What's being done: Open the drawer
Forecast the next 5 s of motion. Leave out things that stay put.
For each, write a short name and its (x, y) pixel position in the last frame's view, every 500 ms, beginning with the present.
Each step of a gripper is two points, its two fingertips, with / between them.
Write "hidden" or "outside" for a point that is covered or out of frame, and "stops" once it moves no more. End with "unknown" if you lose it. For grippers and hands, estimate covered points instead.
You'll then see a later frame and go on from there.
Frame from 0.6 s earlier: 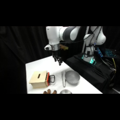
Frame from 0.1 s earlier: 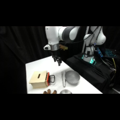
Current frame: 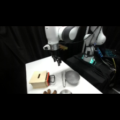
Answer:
wooden drawer with red front and black handle: (44, 79) (44, 79) (44, 79) (44, 79) (44, 79) (44, 79) (44, 79) (44, 79) (44, 79) (46, 79) (49, 79)
gripper: (55, 61)/(59, 65) (50, 62)/(53, 66) (49, 66)/(50, 71) (50, 69)/(51, 75) (51, 70)/(52, 76) (51, 72)/(51, 78) (50, 73)/(51, 79) (51, 73)/(51, 79) (52, 73)/(52, 79) (54, 73)/(54, 79) (56, 73)/(57, 79)

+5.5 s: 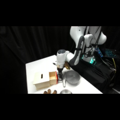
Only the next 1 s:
gripper: (59, 72)/(60, 78) (61, 71)/(62, 77) (61, 70)/(63, 76)

